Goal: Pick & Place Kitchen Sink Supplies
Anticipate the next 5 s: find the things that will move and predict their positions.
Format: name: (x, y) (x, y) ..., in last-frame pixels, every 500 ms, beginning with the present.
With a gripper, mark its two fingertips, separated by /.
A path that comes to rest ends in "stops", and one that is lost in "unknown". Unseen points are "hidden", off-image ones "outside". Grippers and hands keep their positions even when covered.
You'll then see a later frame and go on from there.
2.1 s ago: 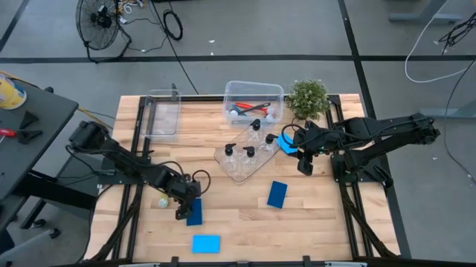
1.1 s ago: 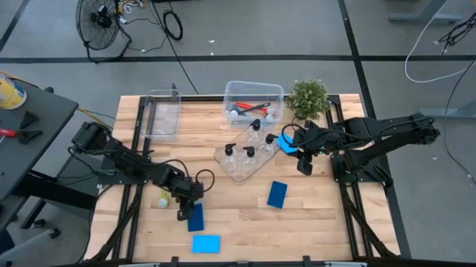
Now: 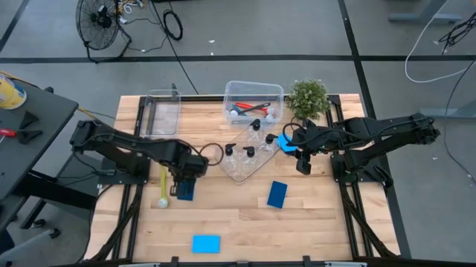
dark blue sponge: (186, 188) (181, 151) hidden (159, 116) (159, 123) (155, 127) stops
robot's left gripper: (186, 178)/(186, 179) (177, 144)/(177, 145) (162, 112)/(162, 113) (149, 100)/(150, 101) (148, 97)/(155, 104) (162, 106)/(171, 114) (190, 108)/(197, 115) (195, 113)/(202, 121) stops
robot's right gripper: (285, 153)/(287, 146) (285, 153)/(286, 146) (284, 152)/(285, 145) (283, 150)/(285, 143) (283, 150)/(285, 143) (286, 154)/(287, 147) (288, 164)/(289, 156) (283, 178)/(284, 166) (286, 192)/(288, 180) (286, 202)/(288, 191) (280, 194)/(282, 184)

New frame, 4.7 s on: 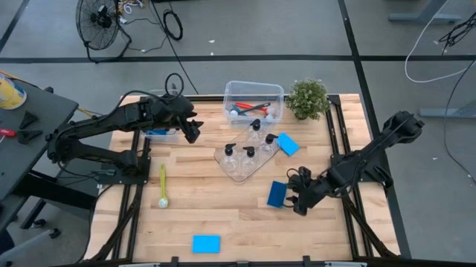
dark blue sponge: (277, 194) (277, 194) (277, 194) (277, 194) (271, 197) (263, 202) (251, 166) (245, 125) (244, 113) stops
robot's left gripper: (197, 115)/(204, 123) (198, 114)/(204, 123) (197, 114)/(204, 122) (197, 113)/(204, 121) (197, 113)/(204, 121) (202, 105)/(208, 113) (213, 97)/(216, 107) (217, 102)/(219, 113) (226, 109)/(229, 121) (236, 114)/(239, 125) (238, 115)/(239, 120)
robot's right gripper: (286, 199)/(288, 189) (278, 190)/(281, 181) (281, 190)/(282, 181) (282, 190)/(283, 184) (280, 188)/(280, 188) (269, 192)/(269, 192) (257, 161)/(257, 161) (260, 118)/(260, 118) (260, 107)/(260, 107) (258, 110)/(258, 110) (258, 113)/(258, 113)

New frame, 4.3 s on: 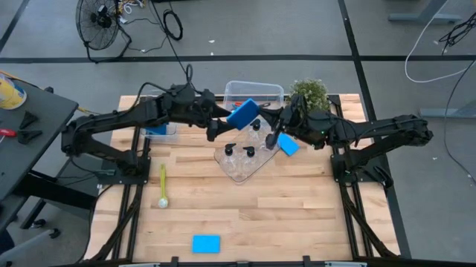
dark blue sponge: (243, 114) (244, 115) (244, 115) (245, 116) (238, 110) (225, 103) hidden (165, 116) (166, 118) (167, 121) (167, 124)
robot's left gripper: (233, 115)/(236, 126) (237, 114)/(240, 121) (238, 118)/(239, 118) (238, 118)/(238, 118) (235, 113)/(235, 113) (214, 103)/(214, 103) (176, 101)/(176, 102) (159, 107)/(160, 107) (158, 113)/(161, 113) (156, 114)/(169, 117) (182, 99)/(195, 104)
robot's right gripper: (258, 110)/(258, 110) (257, 113)/(257, 113) (257, 113)/(258, 112) (254, 115)/(258, 107) (254, 115)/(261, 102) (257, 114)/(263, 102) (257, 117)/(263, 105) (257, 118)/(263, 106) (257, 118)/(263, 106) (257, 118)/(264, 106) (269, 128)/(275, 117)

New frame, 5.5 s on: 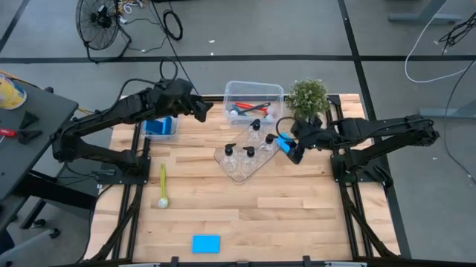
light blue sponge: (287, 144) (287, 144) (287, 144) (287, 144) (287, 144) (287, 144) (286, 144) (284, 144) (285, 140) (290, 135) (286, 129)
robot's right gripper: (284, 142)/(291, 133) (286, 157)/(292, 148) (291, 150)/(298, 144) (290, 140)/(297, 135) (290, 144)/(296, 139) (290, 147)/(296, 142) (291, 149)/(296, 146) (290, 146)/(290, 146) (292, 140)/(292, 140) (301, 136)/(301, 136) (297, 125)/(297, 125)

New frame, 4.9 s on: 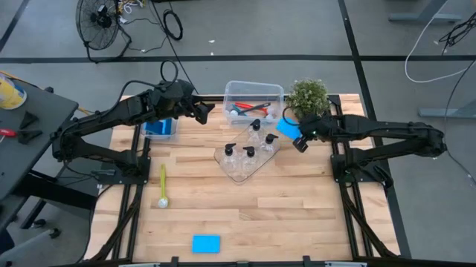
light blue sponge: (289, 129) (273, 128) (264, 134) (261, 147) (248, 154) (244, 155) (243, 156) (244, 157) (241, 145) (231, 122) (200, 102)
robot's left gripper: (204, 98)/(215, 105) (212, 99)/(221, 108) (223, 105)/(226, 123) (229, 127)/(225, 148) (233, 139)/(228, 159) (238, 148)/(233, 165) (236, 154)/(235, 158) (235, 157)/(235, 158) (234, 151)/(234, 152) (227, 125)/(227, 126) (198, 99)/(198, 99)
robot's right gripper: (299, 128)/(299, 128) (286, 117)/(286, 117) (273, 133)/(273, 133) (271, 144)/(271, 144) (257, 151)/(257, 151) (252, 153)/(252, 153) (252, 154)/(252, 154) (251, 152)/(250, 151) (255, 141)/(250, 138) (256, 119)/(253, 116) (255, 122)/(253, 119)

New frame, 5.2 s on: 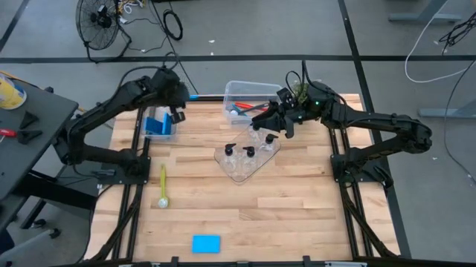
light blue sponge: (184, 98) (170, 98) (171, 105) (172, 111) (172, 112) hidden (172, 112) stops
robot's left gripper: (186, 99)/(186, 100) (167, 95)/(168, 96) (161, 98)/(168, 103) (171, 109)/(178, 116) (185, 130)/(189, 137) (198, 142)/(200, 150) (206, 173)/(205, 183) (208, 220)/(203, 230) (209, 238)/(206, 248) (206, 233)/(205, 244) (202, 236)/(202, 245)
robot's right gripper: (255, 123)/(253, 120) (255, 125)/(253, 121) (255, 125)/(253, 121) (255, 125)/(253, 121) (266, 144)/(261, 140) (276, 135)/(276, 129) (290, 148)/(290, 141) (294, 158)/(294, 151) (298, 165)/(297, 158) (296, 158)/(296, 151) (295, 155)/(296, 148)

